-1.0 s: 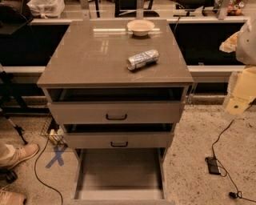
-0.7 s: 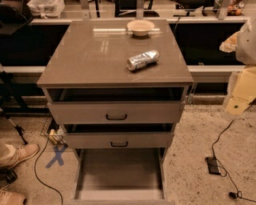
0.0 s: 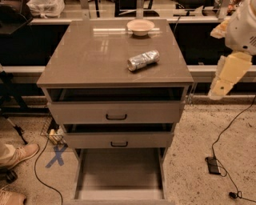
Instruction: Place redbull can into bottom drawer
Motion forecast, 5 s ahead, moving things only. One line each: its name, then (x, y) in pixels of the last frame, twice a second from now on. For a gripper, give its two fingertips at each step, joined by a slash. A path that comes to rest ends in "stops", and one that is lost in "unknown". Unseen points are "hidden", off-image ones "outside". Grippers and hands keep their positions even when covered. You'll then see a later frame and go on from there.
silver Red Bull can: (143, 60) (143, 60) (144, 61) (142, 61) (143, 60) (143, 60) (144, 60) (150, 57) (158, 54) (162, 61) (162, 70)
robot gripper with yellow fingers: (214, 97)/(212, 34) (197, 74)/(198, 22) (179, 60)/(184, 18) (158, 61)/(165, 28) (146, 65)/(151, 37) (139, 69)/(143, 46) (139, 69)/(141, 56) (146, 64)/(149, 51) (154, 60)/(157, 48) (157, 68)/(160, 56) (157, 76)/(159, 64)

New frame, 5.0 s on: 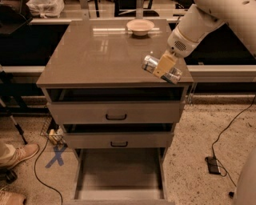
silver Red Bull can: (162, 70) (165, 90) (157, 117) (145, 143) (140, 157) (137, 165) (135, 173) (134, 170) (135, 171) stops
robot gripper with yellow fingers: (157, 76)/(159, 64) (159, 95)/(162, 84) (150, 121)/(153, 111) (139, 146)/(141, 137) (133, 159)/(135, 151) (131, 167)/(133, 158) (129, 174)/(131, 166) (128, 171)/(130, 163) (129, 171)/(131, 163) (131, 170)/(134, 162) (132, 169)/(134, 162)

